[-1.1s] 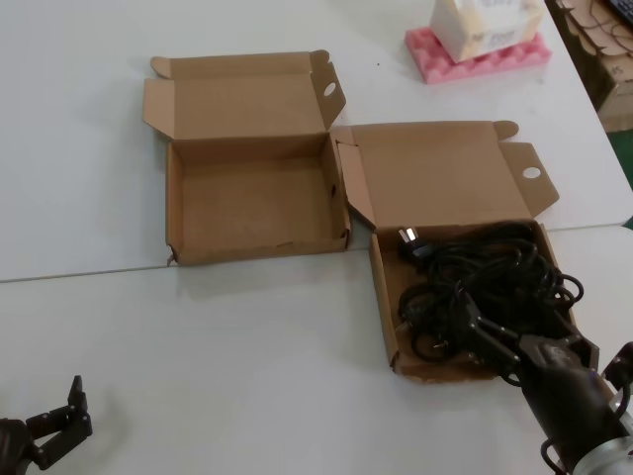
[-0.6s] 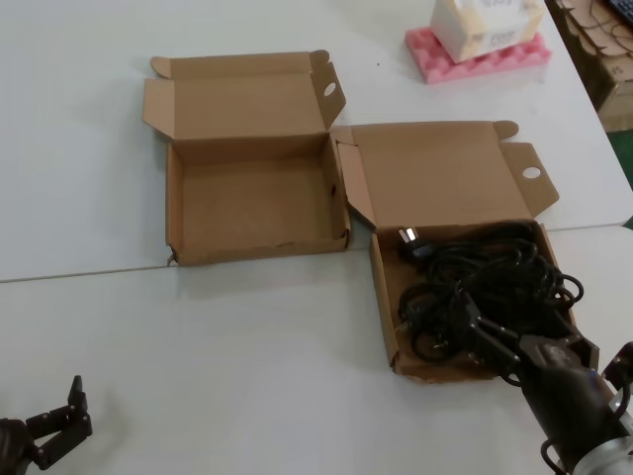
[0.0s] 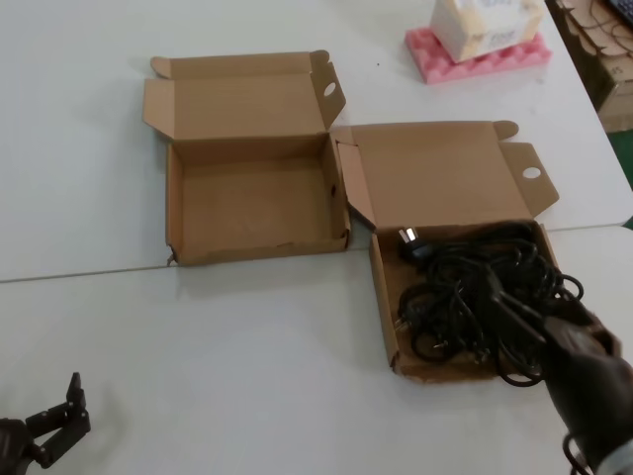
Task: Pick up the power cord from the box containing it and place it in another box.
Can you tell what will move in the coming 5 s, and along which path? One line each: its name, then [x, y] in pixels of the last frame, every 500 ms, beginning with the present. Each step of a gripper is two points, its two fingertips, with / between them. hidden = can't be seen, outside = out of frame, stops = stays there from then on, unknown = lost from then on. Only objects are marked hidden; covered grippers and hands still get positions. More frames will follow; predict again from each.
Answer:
black bundled power cord: [485, 312] [485, 312] [485, 312] [484, 311] [483, 309] [482, 307] [459, 286] [433, 265] [411, 208] [315, 151] [264, 137]
black bundled power cord: [468, 287] [468, 287] [468, 287] [467, 285] [466, 282] [465, 279] [432, 257] [379, 255] stops
black bundled power cord: [506, 276] [506, 276] [506, 276] [507, 275] [507, 274] [507, 272] [485, 243] [448, 219] stops
robot's left gripper: outside/[108, 357] [12, 353]/[98, 351] [35, 346]/[81, 345] [49, 343]/[69, 343] [54, 343]/[64, 342] stops
robot's right gripper: [491, 277]/[576, 304] [526, 342]/[616, 371] [514, 349]/[589, 374] [506, 345]/[562, 363] [519, 354]/[542, 362] [516, 332]/[526, 336] [480, 295]/[488, 299] [475, 290]/[482, 295] [477, 202]/[484, 207] [363, 123]/[371, 127] [260, 142]/[269, 143]

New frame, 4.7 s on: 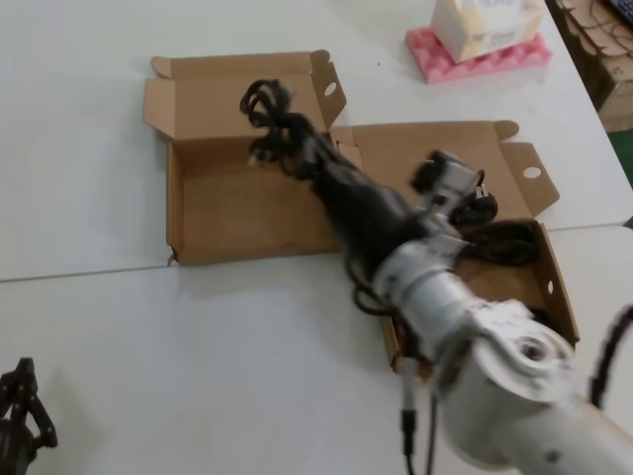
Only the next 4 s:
black bundled power cord: [277, 129] [255, 143] [243, 155] [244, 162] stops
robot's left gripper: [54, 343]/[64, 342] [54, 343]/[64, 342] [54, 343]/[64, 342] [54, 343]/[64, 342] [54, 343]/[64, 342] [50, 343]/[68, 343] [33, 346]/[83, 345] [13, 353]/[98, 351] outside/[107, 357]
robot's right gripper: [302, 128]/[311, 131] [254, 157]/[263, 156] [253, 173]/[268, 171] [288, 113]/[332, 120] [320, 34]/[397, 59] [348, 92]/[438, 119] [382, 148]/[470, 172] [416, 204]/[501, 225] [449, 259]/[532, 278]

